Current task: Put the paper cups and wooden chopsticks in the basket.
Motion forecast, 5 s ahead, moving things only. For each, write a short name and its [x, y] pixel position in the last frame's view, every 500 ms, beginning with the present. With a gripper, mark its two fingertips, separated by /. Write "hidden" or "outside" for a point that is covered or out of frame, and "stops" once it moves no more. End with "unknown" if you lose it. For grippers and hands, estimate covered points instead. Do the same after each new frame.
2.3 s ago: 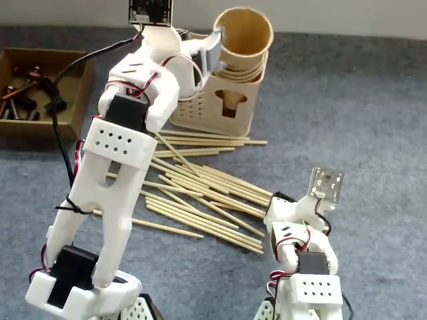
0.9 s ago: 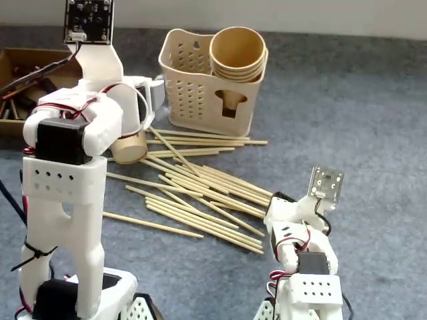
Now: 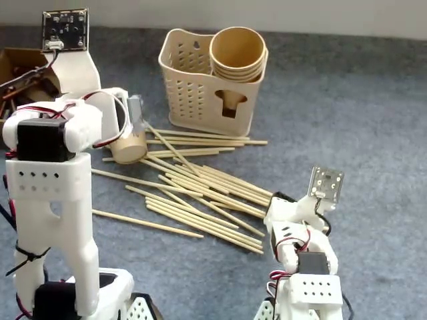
left gripper: [103, 100]/[139, 97] [93, 123]/[131, 116] [95, 145]/[129, 141] [101, 162]/[134, 160] [95, 177]/[129, 172] [97, 184]/[129, 180] [90, 188]/[121, 182] [90, 190]/[121, 183] [92, 190]/[125, 183] [93, 172]/[131, 165] [100, 143]/[135, 139]

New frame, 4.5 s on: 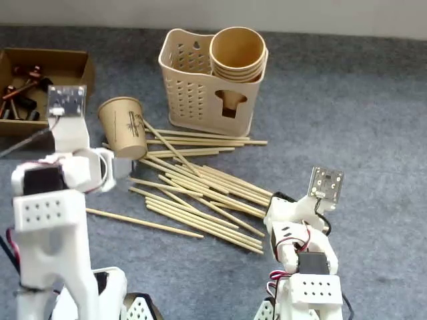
brown paper cup with bamboo print: [124, 129] [124, 129] [130, 125] [132, 128] [132, 128] [137, 130] [158, 146] [171, 160] [172, 171] [171, 180] [167, 185]
left gripper: [93, 172]/[131, 165] [100, 143]/[135, 139] [113, 140]/[151, 136] [116, 144]/[156, 142] [115, 149]/[157, 150] [117, 158]/[160, 161] [138, 170]/[180, 176] [151, 177]/[193, 187] [149, 190]/[191, 200] [148, 196]/[189, 206] [145, 192]/[184, 201]

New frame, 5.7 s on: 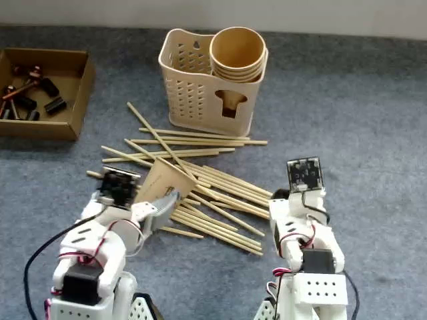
brown paper cup with bamboo print: [163, 193] [163, 193] [163, 193] [163, 193] [163, 193] [157, 206] [159, 209] [165, 187] [167, 182] stops
left gripper: [141, 186]/[179, 193] [95, 199]/[127, 190] [87, 206]/[119, 194] stops
right gripper: [276, 192]/[283, 190] [250, 181]/[257, 178] [209, 175]/[217, 171] [178, 173]/[191, 165] [164, 176]/[180, 165] [161, 186]/[174, 176] [159, 185]/[168, 179] [155, 167]/[163, 161] [153, 162]/[164, 156] [151, 168]/[168, 158] [151, 174]/[166, 164]

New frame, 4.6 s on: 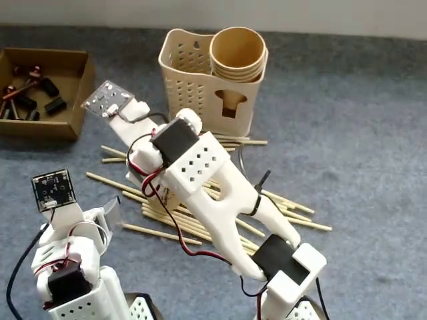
brown paper cup with bamboo print: [167, 182] [167, 182] [170, 177] [188, 149] [224, 83] [258, 18] [260, 29] [252, 30] [242, 42] [238, 48] [238, 49]
right gripper: [150, 169]/[169, 159] [151, 175]/[165, 165] [155, 168]/[161, 163] [177, 142]/[183, 137] [215, 82]/[222, 78] [250, 24]/[256, 20] [251, 29]/[257, 25] [242, 33]/[249, 28] [227, 45]/[234, 41] [223, 55]/[233, 49] [221, 69]/[242, 58]

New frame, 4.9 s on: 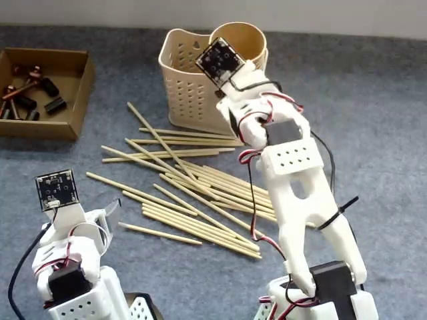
right gripper: [221, 69]/[242, 59] [223, 66]/[243, 55] [221, 53]/[241, 43] [219, 63]/[240, 53] [212, 74]/[228, 67] [200, 105]/[210, 101] [198, 155]/[209, 148] [191, 193]/[204, 183] [189, 209]/[202, 197] [192, 215]/[204, 201] [199, 215]/[204, 209]

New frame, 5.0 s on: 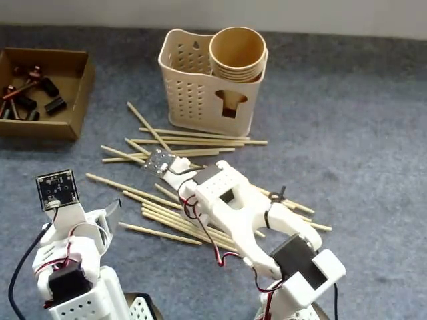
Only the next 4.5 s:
wooden chopstick: [207, 217] [212, 205] [205, 172] [192, 124] [183, 82] [188, 58] [194, 35] [193, 42] [193, 49] [192, 55]
right gripper: [199, 215]/[204, 209] [204, 203]/[208, 198] [201, 173]/[205, 169] [191, 131]/[196, 128] [184, 90]/[190, 87] [186, 50]/[193, 48] [187, 11]/[195, 10] [187, 25]/[195, 23] [187, 38]/[195, 36] [187, 49]/[195, 46]

